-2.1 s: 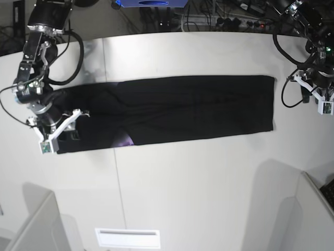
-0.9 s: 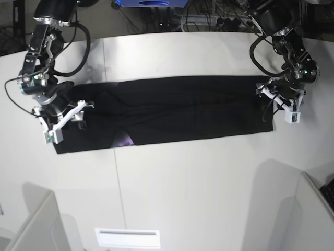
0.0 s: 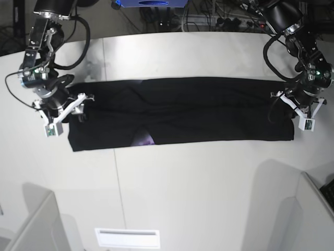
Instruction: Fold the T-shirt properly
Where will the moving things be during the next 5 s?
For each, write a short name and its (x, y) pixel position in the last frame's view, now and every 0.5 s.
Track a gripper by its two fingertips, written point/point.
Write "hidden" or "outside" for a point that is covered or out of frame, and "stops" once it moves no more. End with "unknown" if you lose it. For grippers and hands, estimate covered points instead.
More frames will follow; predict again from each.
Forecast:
black T-shirt with orange and purple print: (179, 112) (163, 112) (151, 112) (148, 112) stops
robot's left gripper: (287, 118)/(284, 117) (244, 123)/(242, 122) (191, 122)/(188, 121) (184, 120)/(182, 120) (170, 124)/(168, 123) (171, 124)/(168, 123) (177, 126)/(160, 120) (187, 134)/(177, 131) (275, 105)/(275, 105) (272, 99)/(272, 99) (253, 101)/(253, 101)
robot's right gripper: (85, 125)/(69, 125) (64, 131)/(49, 127) (62, 130)/(47, 126) (62, 130)/(47, 126) (62, 130)/(47, 126) (62, 130)/(47, 126) (62, 130)/(47, 126) (65, 127)/(49, 123) (73, 130)/(58, 122) (78, 128)/(67, 118) (90, 125)/(77, 117)

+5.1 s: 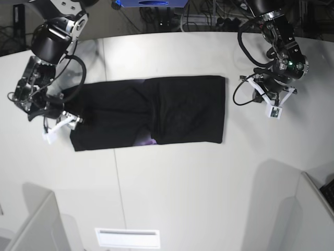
black T-shirt with orange and purple print: (146, 112) (148, 112) (154, 113) (166, 113) (180, 113) (188, 112) (189, 111) (190, 110) (192, 110) stops
robot's left gripper: (253, 101)/(253, 101) (250, 102)/(250, 102) (227, 103)/(227, 103) (228, 102)/(228, 102) (228, 102)/(228, 102) (229, 102)/(229, 102) (231, 100)/(231, 100) (256, 93)/(256, 93) (277, 89)/(277, 89) (278, 91)/(278, 91) (288, 87)/(288, 87)
robot's right gripper: (90, 124)/(78, 117) (87, 119)/(86, 118) (91, 126)/(89, 126) (134, 135)/(132, 135) (167, 134)/(165, 135) (193, 131)/(191, 131) (200, 123)/(198, 123) (203, 115)/(190, 117) (223, 110)/(208, 115) (240, 109)/(220, 117) (224, 135)/(217, 137)

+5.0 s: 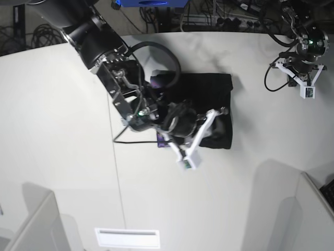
black T-shirt with orange and purple print: (194, 110) (196, 108) (199, 106) (201, 105) (201, 105) (201, 105) (192, 104) (180, 104) (168, 103) (160, 102) (154, 101)
robot's left gripper: (288, 87)/(288, 87) (276, 98)/(276, 98) (309, 91)/(309, 91) (292, 107)/(270, 104) (253, 114)/(229, 115) (230, 112)/(223, 113) (220, 117)/(217, 116) (194, 128)/(191, 125) (170, 129)/(168, 126) (160, 129)/(159, 126) (144, 125)/(145, 121)
robot's right gripper: (224, 135)/(217, 137) (188, 119)/(187, 119) (218, 90)/(217, 90) (206, 98)/(206, 98) (176, 115)/(176, 115) (161, 119)/(160, 119) (124, 122)/(124, 122) (83, 110)/(83, 110) (81, 106)/(81, 105) (81, 101)/(81, 100) (81, 100)/(80, 100)

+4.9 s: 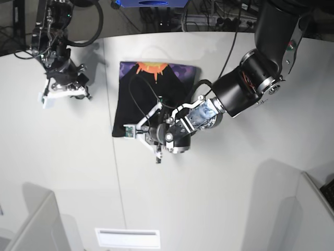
robot's left gripper: (147, 126)/(147, 122) (145, 126)/(145, 122) (149, 129)/(148, 125) (153, 136)/(153, 127) (141, 173)/(137, 141) (179, 166)/(179, 166) (209, 100)/(208, 100) (234, 67)/(234, 67) (246, 44)/(246, 44) (255, 12)/(255, 12) outside
robot's right gripper: (81, 100)/(80, 100) (80, 100)/(80, 100) (80, 101)/(80, 100) (81, 97)/(81, 97) (82, 95)/(82, 94) (70, 93)/(70, 93) (74, 79)/(74, 79) (73, 61)/(72, 61) (74, 39)/(74, 39) (97, 7)/(97, 7) outside

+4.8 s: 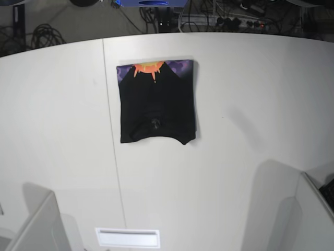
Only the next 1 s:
robot's left gripper: (246, 7)/(245, 7) outside outside
robot's right gripper: (110, 1)/(110, 1) outside (104, 1)/(104, 1)

